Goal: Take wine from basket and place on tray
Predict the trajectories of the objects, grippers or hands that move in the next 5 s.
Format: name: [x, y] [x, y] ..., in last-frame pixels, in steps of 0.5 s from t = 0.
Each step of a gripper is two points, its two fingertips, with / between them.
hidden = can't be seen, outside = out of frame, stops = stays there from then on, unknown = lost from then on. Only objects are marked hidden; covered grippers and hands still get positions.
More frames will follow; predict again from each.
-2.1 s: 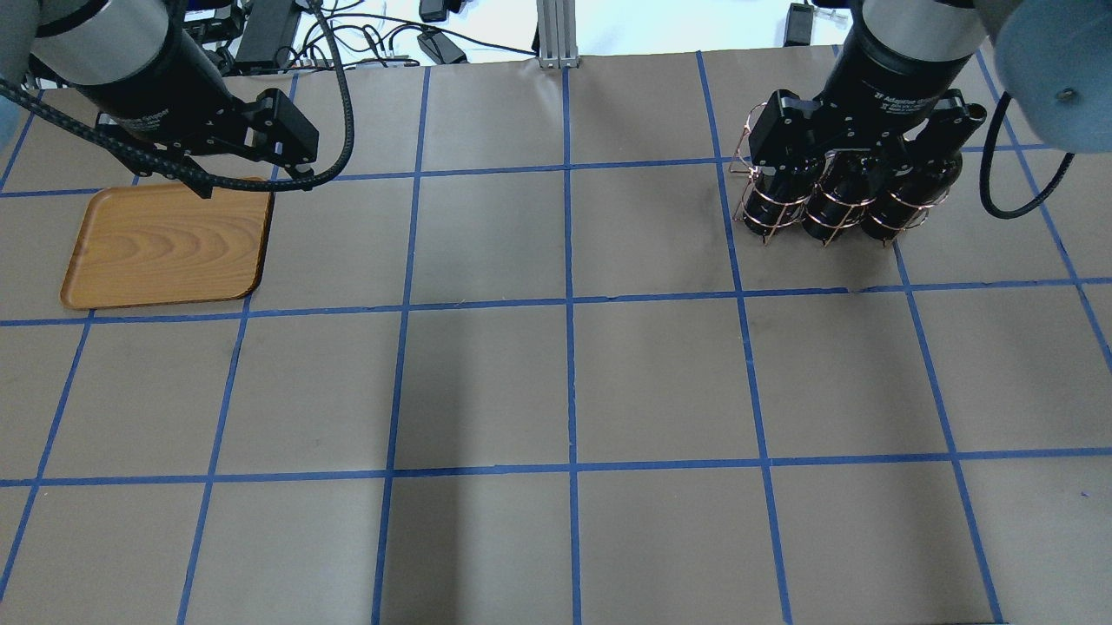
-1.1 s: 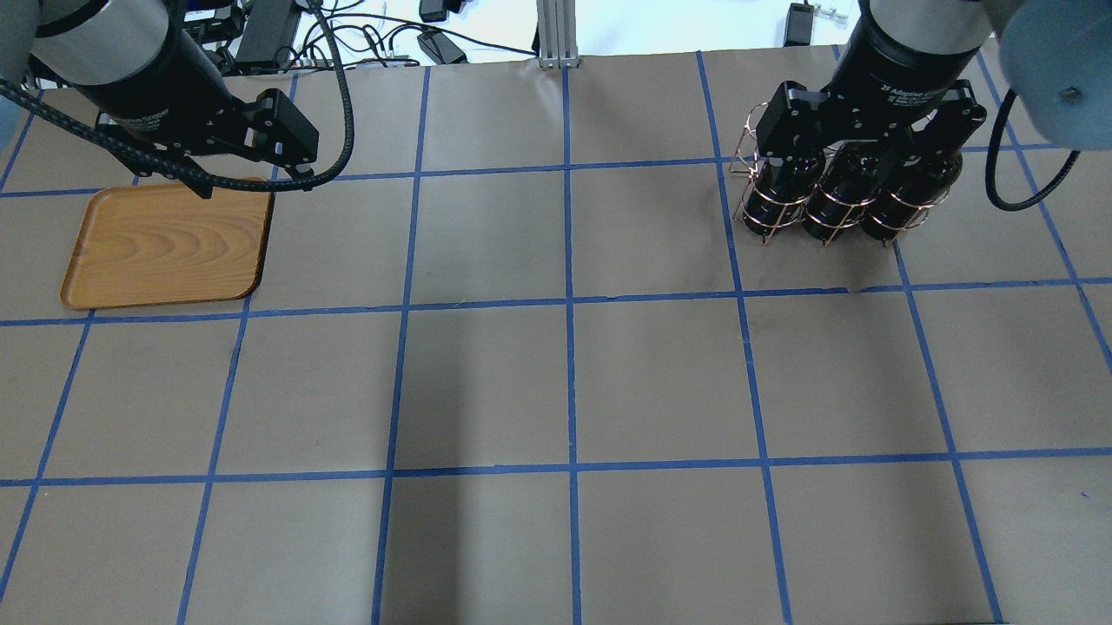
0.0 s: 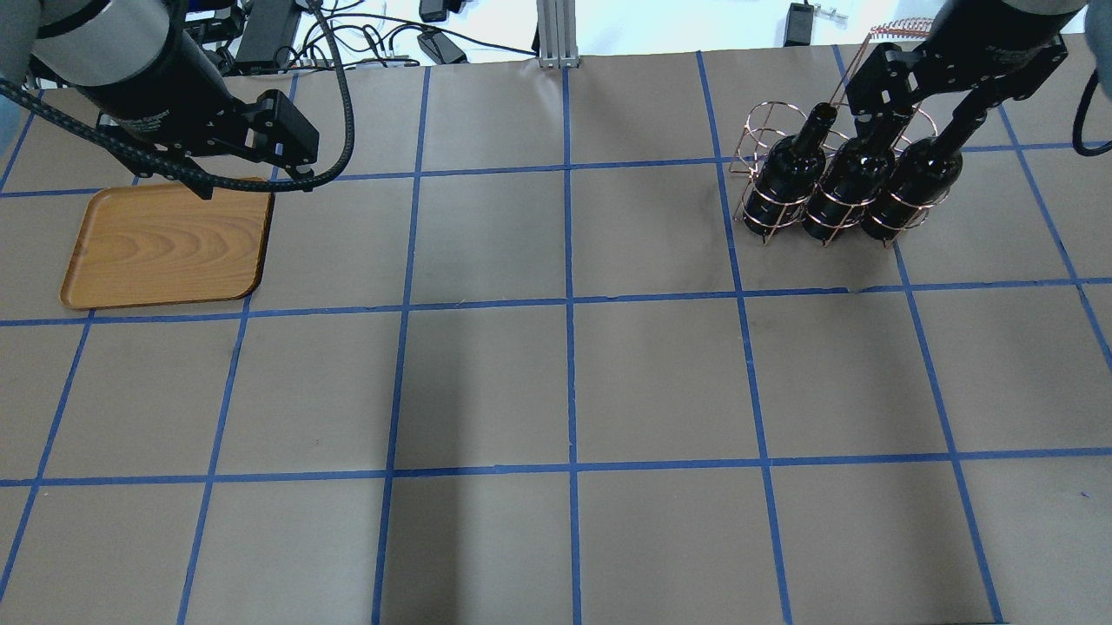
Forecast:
robot's right gripper: [855, 134]/[940, 128] [849, 124]/[921, 118] [849, 129]/[913, 122] [855, 128]/[915, 122] [852, 130]/[905, 124] [853, 131]/[898, 126] [853, 127]/[882, 124] [848, 120]/[891, 116] stops

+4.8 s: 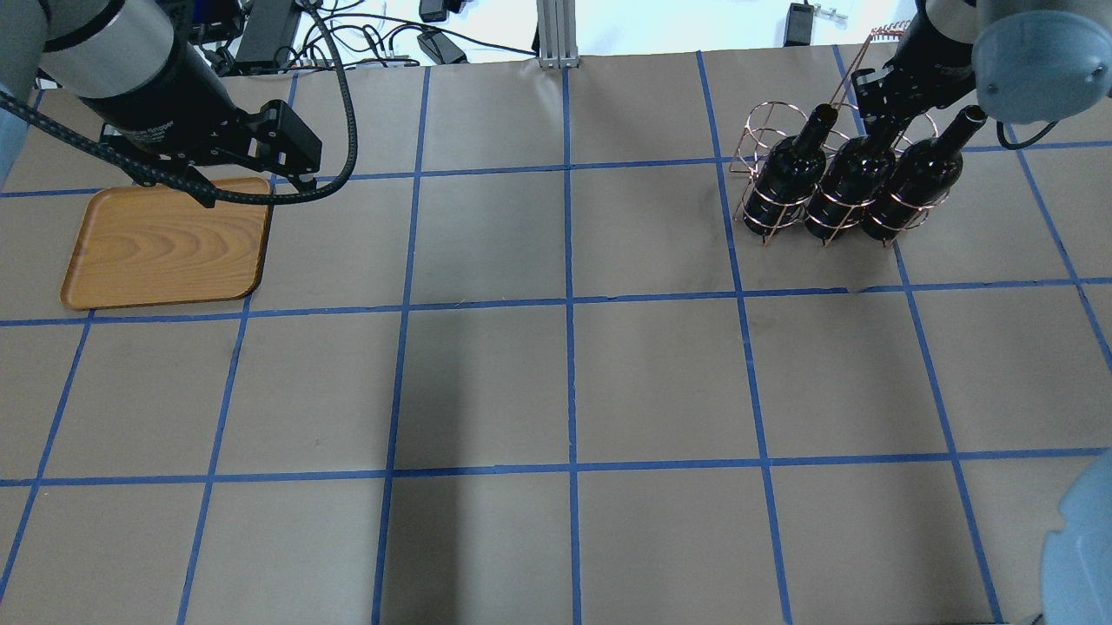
dark wine bottle: [853, 177] [858, 169] [858, 169] [858, 170] [856, 174] [856, 174] [859, 168] [871, 159] [901, 150] [862, 160] [771, 184]
robot's right gripper: [856, 121]/[881, 118] [862, 108]/[887, 105] [861, 112]/[886, 109] [859, 114]/[886, 110] [849, 116]/[898, 109] [856, 117]/[883, 113] [859, 112]/[884, 109] [873, 98]/[899, 94] [923, 77]/[954, 73] [925, 88]/[958, 86] [795, 117]/[827, 120]

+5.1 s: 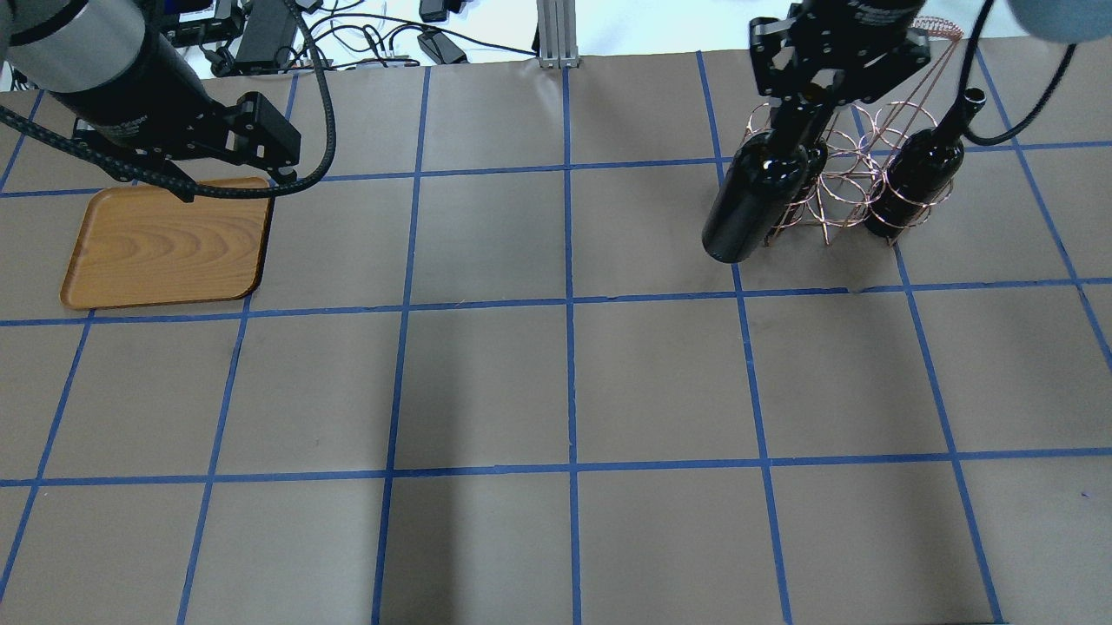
dark wine bottle: [759, 187] [635, 236] [546, 298] [499, 351] stops
robot's left gripper: [190, 191]/[287, 182] [151, 183]/[251, 176] [133, 181]/[232, 176] [134, 187]/[233, 182] [136, 188]/[235, 184] [137, 189]/[237, 184] [168, 206]/[266, 199] [285, 236]/[380, 219] [383, 292]/[471, 278] [415, 316]/[498, 306] [430, 316]/[511, 305]
robot's right gripper: [774, 122]/[806, 126] [614, 176]/[644, 181] [509, 266]/[537, 272] [480, 302]/[508, 307] [478, 305]/[508, 310] [464, 280]/[539, 292] [536, 218]/[617, 230] [655, 157]/[735, 158] [753, 149]/[838, 150] [767, 155]/[854, 151] [771, 168]/[857, 161]

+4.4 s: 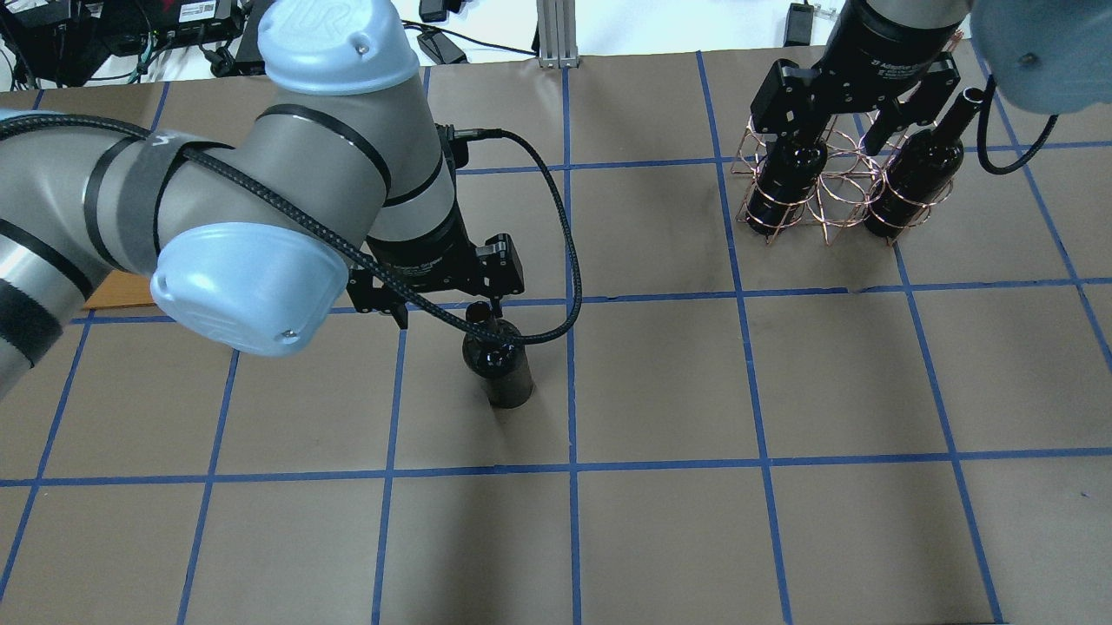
dark wine bottle: [497, 358] [497, 358] [497, 358] [497, 358] [497, 358] [497, 358] [495, 348] [458, 303] [320, 237] [190, 209] [132, 204]
robot's left gripper: [408, 316]/[493, 305] [429, 315]/[510, 304] [435, 315]/[513, 304] [447, 312]/[510, 303] [461, 323]/[497, 318] [462, 326]/[493, 322] [461, 318]/[489, 315] [395, 247]/[424, 247] [233, 176]/[263, 175] [89, 153]/[120, 153] [20, 145]/[49, 143]
robot's right gripper: [766, 153]/[853, 151] [770, 162]/[856, 157] [772, 175]/[859, 169] stops

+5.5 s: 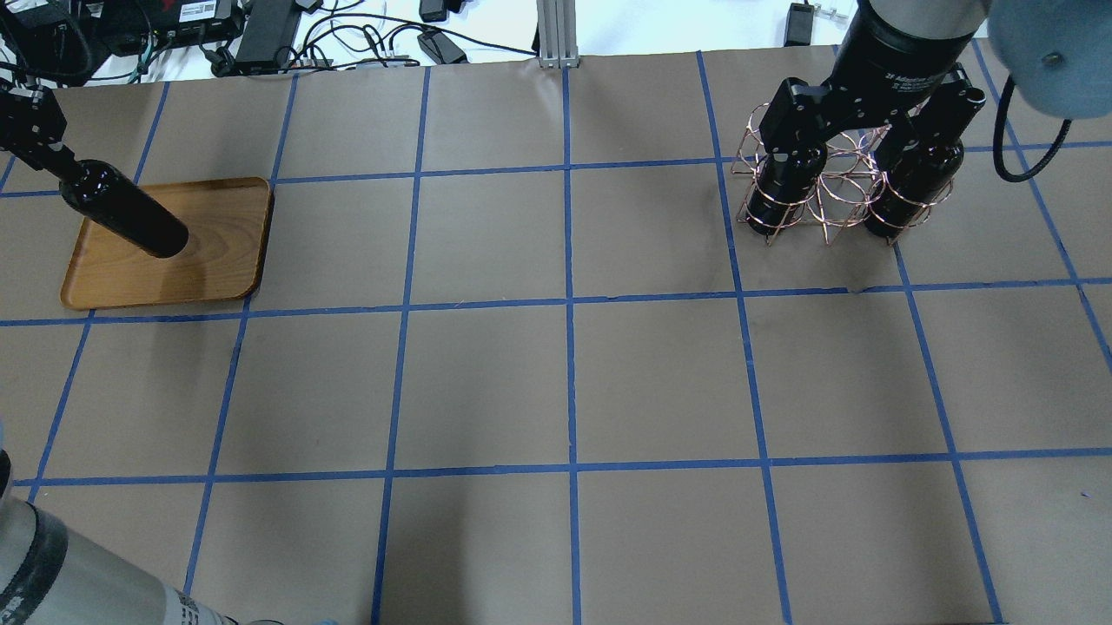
dark wine bottle: [120, 205] [137, 205] [140, 208] stops
robot's left gripper: [16, 152]/[42, 148] [33, 151]/[58, 148] [34, 154]/[59, 151] [35, 158]/[60, 154] [18, 159]/[63, 153] outside/[59, 133] [81, 118]/[159, 120] [207, 150]/[299, 150] [247, 145]/[346, 149] [246, 162]/[345, 165] [244, 176]/[344, 180]

